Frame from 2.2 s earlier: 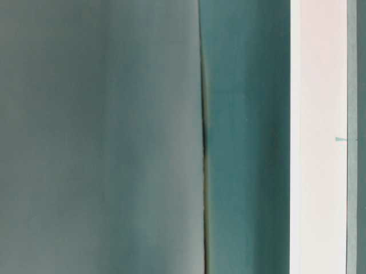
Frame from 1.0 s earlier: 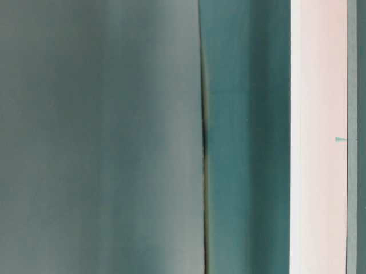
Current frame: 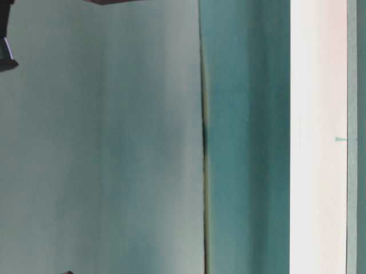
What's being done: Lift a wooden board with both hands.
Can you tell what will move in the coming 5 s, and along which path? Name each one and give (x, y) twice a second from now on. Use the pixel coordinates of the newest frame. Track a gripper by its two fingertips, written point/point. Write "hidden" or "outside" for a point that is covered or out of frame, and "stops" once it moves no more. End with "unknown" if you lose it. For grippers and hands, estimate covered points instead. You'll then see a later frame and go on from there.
white wooden board: (319, 139) (319, 139) (319, 139) (319, 139) (319, 139) (319, 139) (319, 139) (320, 139) (312, 140) (237, 137) (169, 137)
right gripper: (180, 0)/(189, 0) (203, 1)/(213, 0) (226, 2)/(238, 0) (249, 3)/(263, 0) (274, 4)/(290, 0) (299, 4)/(318, 0) (317, 3)/(335, 0) (325, 0)/(335, 0) (317, 0)/(327, 0) (243, 0)/(252, 0) (179, 0)/(187, 0)
left gripper: outside outside outside (254, 265)/(268, 273) (277, 266)/(293, 273) (300, 268)/(319, 273) (317, 270)/(334, 273) (324, 273)/(334, 273) (313, 273)/(322, 273) (241, 273)/(250, 273) (200, 273)/(209, 273)

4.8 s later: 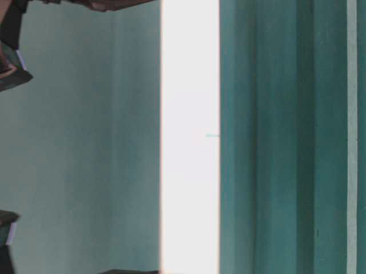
white wooden board: (190, 135) (136, 139) (62, 137) hidden hidden hidden hidden (60, 122) (146, 125) (194, 132) (238, 142)
right gripper: (197, 0)/(206, 0) (152, 0)/(160, 0) outside outside outside outside outside (72, 0)/(81, 0) (155, 0)/(163, 0) (206, 0)/(214, 0) (246, 9)/(255, 1)
left gripper: (200, 273)/(209, 273) outside outside outside outside outside outside (69, 264)/(76, 271) (157, 261)/(165, 269) (201, 265)/(209, 273) (244, 272)/(253, 273)

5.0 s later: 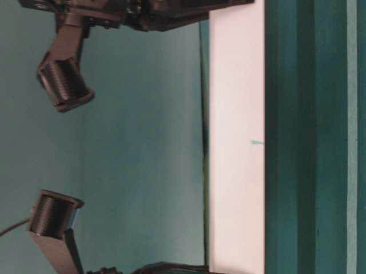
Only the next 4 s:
white wooden board: (237, 142) (263, 144) (295, 141) (307, 138) (316, 138) stops
right gripper: (245, 9)/(254, 1) (271, 11)/(281, 3) (303, 6)/(312, 0) (314, 3)/(324, 0) (323, 4)/(333, 0) (323, 4)/(334, 0) (320, 11)/(340, 0) (312, 16)/(332, 0) (235, 31)/(263, 12)
left gripper: (243, 272)/(252, 273) (271, 273)/(280, 273) (303, 271)/(312, 273) (317, 268)/(327, 273) (324, 269)/(334, 273) (324, 269)/(334, 273) (320, 272)/(337, 273) (312, 271)/(332, 273) (238, 268)/(260, 273)

